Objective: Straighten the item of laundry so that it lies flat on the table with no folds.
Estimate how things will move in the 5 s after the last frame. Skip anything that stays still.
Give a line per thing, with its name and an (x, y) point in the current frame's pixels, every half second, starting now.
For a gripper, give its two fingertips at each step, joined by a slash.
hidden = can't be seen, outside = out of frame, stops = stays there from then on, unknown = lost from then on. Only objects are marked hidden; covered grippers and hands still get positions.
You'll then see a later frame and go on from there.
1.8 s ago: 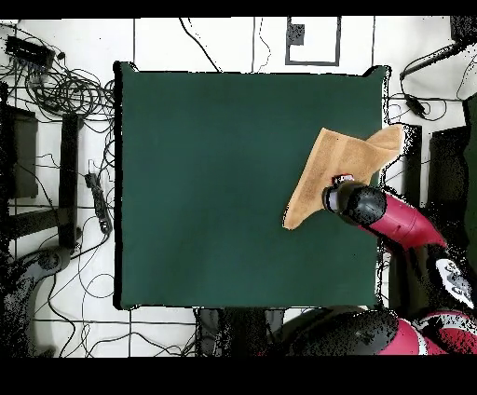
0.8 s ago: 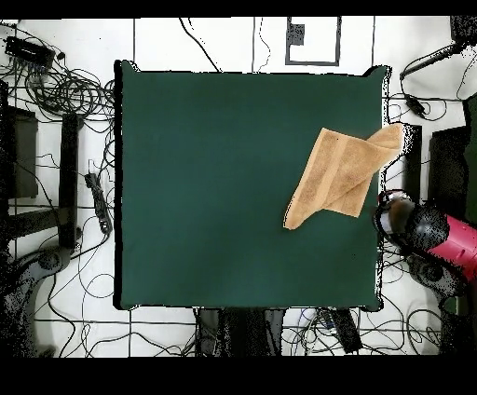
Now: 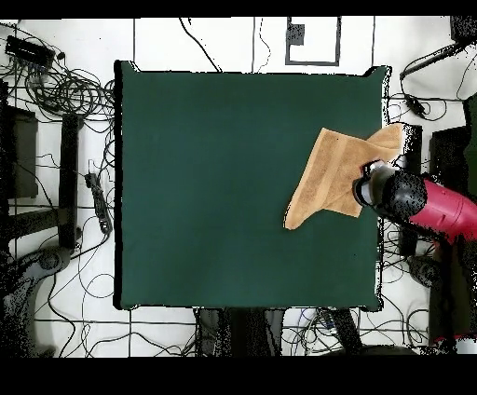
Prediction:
gripper: (372, 169)/(377, 183) (364, 157)/(368, 172) (336, 142)/(340, 157) (324, 134)/(328, 149) (330, 137)/(332, 153) (326, 143)/(328, 158) (318, 138)/(318, 154) (301, 147)/(299, 162) (299, 153)/(297, 168) (334, 179)/(332, 194) (334, 190)/(335, 204)

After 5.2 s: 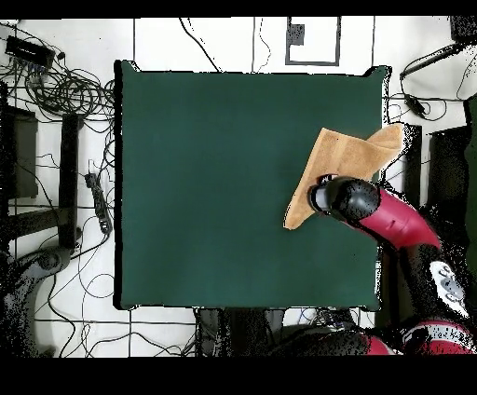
gripper: (324, 186)/(325, 201) (296, 169)/(297, 184) (289, 176)/(288, 191) (296, 194)/(294, 209) (301, 199)/(299, 212) (298, 196)/(296, 209) (298, 196)/(297, 202) (297, 198)/(297, 198) (296, 194)/(296, 195) (295, 192)/(295, 192) (295, 190)/(295, 191)

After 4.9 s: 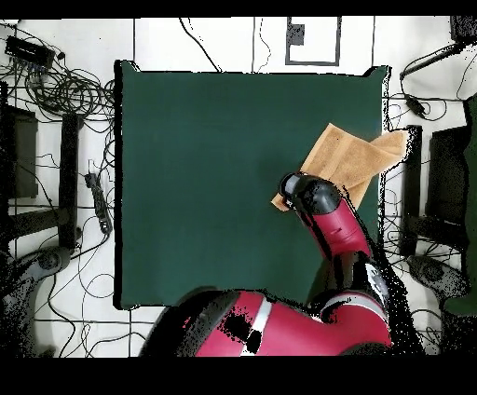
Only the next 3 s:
orange towel: (343, 165) (343, 165) (344, 164) (345, 163) (348, 160) (343, 157) (326, 155)
gripper: (295, 191)/(295, 191) (295, 190)/(295, 190) (296, 186)/(296, 187) (296, 186)/(296, 186) (298, 176)/(298, 177) (293, 170)/(292, 171) (275, 160)/(274, 160)

